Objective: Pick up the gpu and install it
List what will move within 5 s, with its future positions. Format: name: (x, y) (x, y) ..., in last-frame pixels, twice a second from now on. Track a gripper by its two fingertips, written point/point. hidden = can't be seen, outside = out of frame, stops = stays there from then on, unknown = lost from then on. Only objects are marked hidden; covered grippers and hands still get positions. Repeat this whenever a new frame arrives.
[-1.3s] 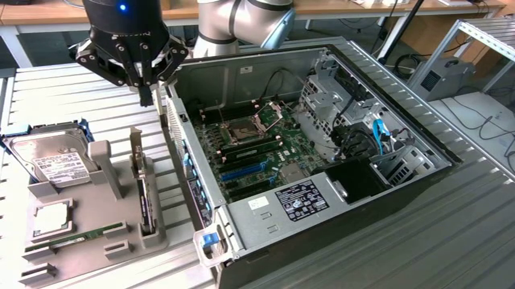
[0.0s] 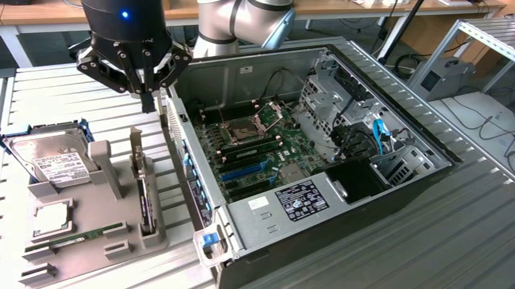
gripper: (150, 109)/(149, 109) (150, 111)/(150, 111) (153, 118)/(152, 119) (157, 134)/(157, 134) (161, 145)/(160, 145) (162, 150)/(162, 150) (163, 151)/(162, 151) (163, 154)/(163, 154) stops

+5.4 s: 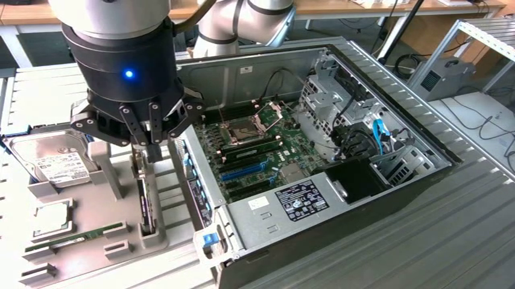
gripper: (157, 157)/(156, 157) (154, 157)/(154, 158) (154, 157)/(154, 158) (154, 157)/(154, 158) (159, 157)/(149, 159) (165, 155)/(143, 160) (165, 155)/(143, 160) (163, 157)/(141, 161) stops

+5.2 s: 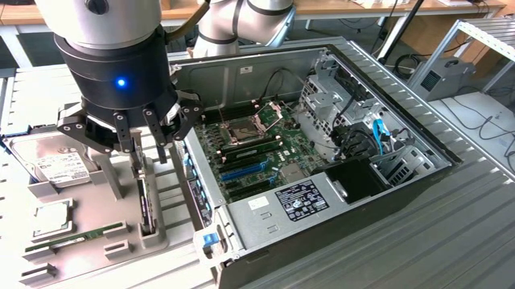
gripper: (162, 159)/(140, 163) (162, 159)/(140, 164) (161, 160)/(139, 165) (161, 160)/(139, 165) (161, 161)/(139, 166) (161, 162)/(139, 166) (161, 164)/(140, 169) (162, 166)/(141, 171) (162, 168)/(141, 172) stops

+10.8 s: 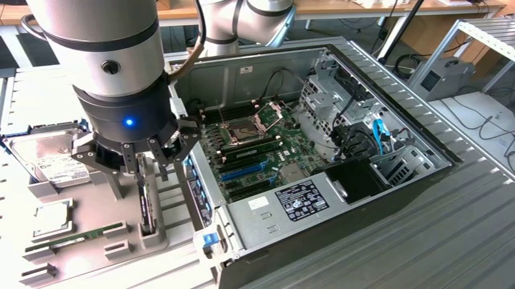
gripper: (164, 177)/(144, 181) (164, 177)/(144, 182) (164, 178)/(145, 183) (165, 180)/(145, 185) (166, 184)/(146, 188) (166, 185)/(147, 190) stops

